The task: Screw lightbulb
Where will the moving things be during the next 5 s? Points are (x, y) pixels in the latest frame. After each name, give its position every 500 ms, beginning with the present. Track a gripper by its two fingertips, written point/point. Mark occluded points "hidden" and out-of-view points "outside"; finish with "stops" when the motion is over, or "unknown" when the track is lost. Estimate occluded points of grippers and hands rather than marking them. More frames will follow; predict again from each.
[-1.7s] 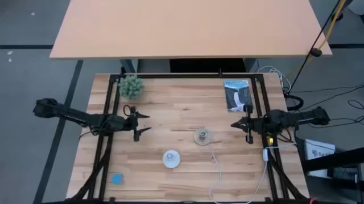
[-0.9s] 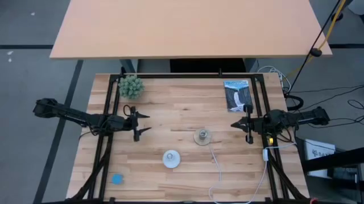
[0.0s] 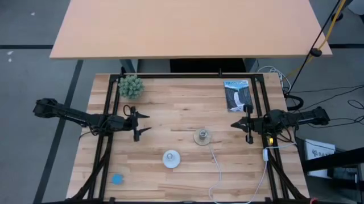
robot's left gripper: (150, 118)/(152, 128) (150, 118)/(152, 128) (150, 118)/(152, 128) (150, 118)/(152, 128) (150, 118)/(152, 128) (150, 118)/(152, 128) (150, 117)/(151, 128) (150, 122)/(153, 128) (148, 116)/(152, 121) (148, 113)/(152, 117) (146, 108)/(151, 112)

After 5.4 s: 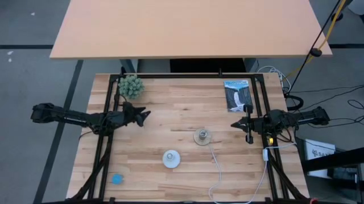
robot's left gripper: (147, 109)/(151, 113) (157, 128)/(158, 133) (164, 146)/(164, 153) (165, 151)/(166, 157) (165, 151)/(166, 157) (167, 149)/(167, 156) (165, 153)/(165, 162) (166, 148)/(166, 161) (167, 148)/(168, 160) (170, 149)/(170, 161) (174, 144)/(174, 157)

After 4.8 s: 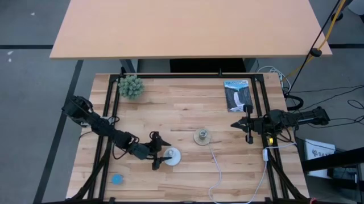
white light bulb: (172, 156) (172, 156) (173, 149) (173, 135) (167, 127) (165, 136) (165, 140) (166, 138) (166, 136) (171, 131) (179, 130)
robot's left gripper: (172, 146)/(173, 158) (174, 145)/(174, 156) (175, 143)/(176, 149) (175, 134)/(176, 139) (171, 128)/(171, 133) (173, 137)/(171, 144) (174, 138)/(173, 144) (173, 148)/(174, 154) (161, 149)/(161, 149) (156, 131)/(156, 131) (169, 140)/(169, 140)

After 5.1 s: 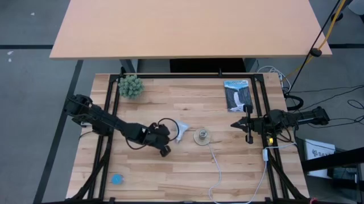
white light bulb: (180, 130) (183, 131) (185, 132) (186, 132) (186, 130) (187, 124) (188, 115) (191, 107) (193, 121) (202, 120) (202, 126)
robot's left gripper: (170, 140)/(170, 140) (176, 145)/(177, 147) (175, 140)/(179, 148) (178, 139)/(182, 147) (180, 133)/(186, 139) (181, 125)/(184, 131) (187, 113)/(189, 118) (185, 103)/(188, 109) (194, 122)/(195, 128) (203, 120)/(203, 126) (203, 125)/(202, 131)

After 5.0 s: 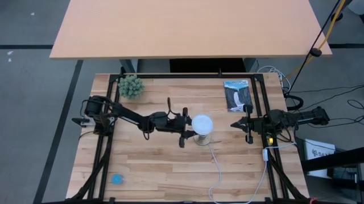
white light bulb: (202, 126) (173, 118) (166, 117) (166, 114) (167, 113) (168, 113) (168, 114) (177, 122) (189, 129) (193, 132) (192, 132)
round lamp socket with white cord: (202, 137) (202, 137) (202, 137) (202, 137) (202, 137) (202, 137) (188, 139) stops
robot's left gripper: (203, 125)/(202, 131) (177, 118)/(177, 125) (170, 118)/(170, 124) (171, 115)/(171, 121) (171, 115)/(172, 121) (171, 114)/(172, 119) (171, 115)/(172, 120) (178, 123)/(179, 129) (194, 130)/(194, 137) stops
robot's right gripper: (231, 126)/(231, 126) (231, 126)/(231, 126) (231, 126)/(231, 126) (231, 125)/(231, 125) (226, 130)/(226, 130) (214, 138)/(214, 138) (194, 134)/(194, 134) (206, 134)/(206, 134) (199, 136)/(199, 136) (197, 131)/(197, 131) (196, 131)/(196, 131)

